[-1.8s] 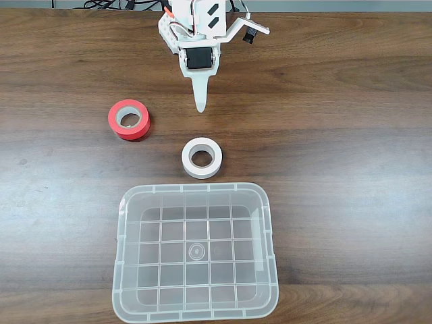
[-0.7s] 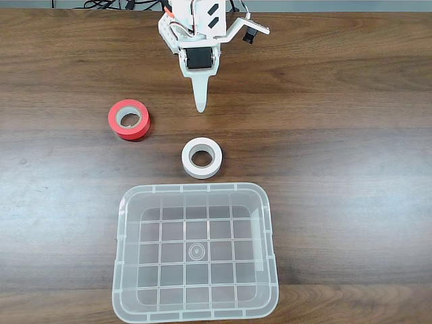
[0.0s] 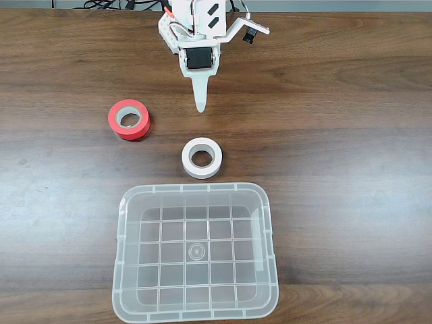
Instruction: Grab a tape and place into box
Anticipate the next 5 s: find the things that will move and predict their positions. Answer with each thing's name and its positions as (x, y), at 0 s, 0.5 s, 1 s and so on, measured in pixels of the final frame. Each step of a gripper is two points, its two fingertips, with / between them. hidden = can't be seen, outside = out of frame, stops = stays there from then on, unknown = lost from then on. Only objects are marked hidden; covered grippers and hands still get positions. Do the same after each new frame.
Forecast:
white tape roll: (202, 158) (202, 158) (202, 158) (202, 158) (202, 158) (202, 158) (202, 158) (202, 158) (200, 154) (199, 147) (201, 170)
gripper: (200, 114)/(200, 114) (201, 118)/(201, 118) (201, 107)/(202, 107) (202, 107)/(202, 107) (195, 131)/(195, 131) (195, 141)/(199, 157) (195, 143)/(200, 160) (195, 144)/(198, 154) (195, 145)/(197, 151) (194, 136)/(196, 140) (194, 143)/(196, 146)

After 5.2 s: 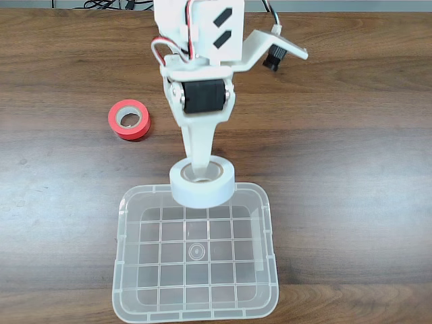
white tape roll: (202, 182) (195, 221) (188, 261) stops
gripper: (195, 169)/(197, 172) (197, 240)/(199, 245) (197, 245)/(203, 262) (195, 229)/(200, 245) (193, 138)/(193, 138) (188, 38)/(188, 38) (191, 101)/(191, 101) (200, 113)/(200, 113) stops

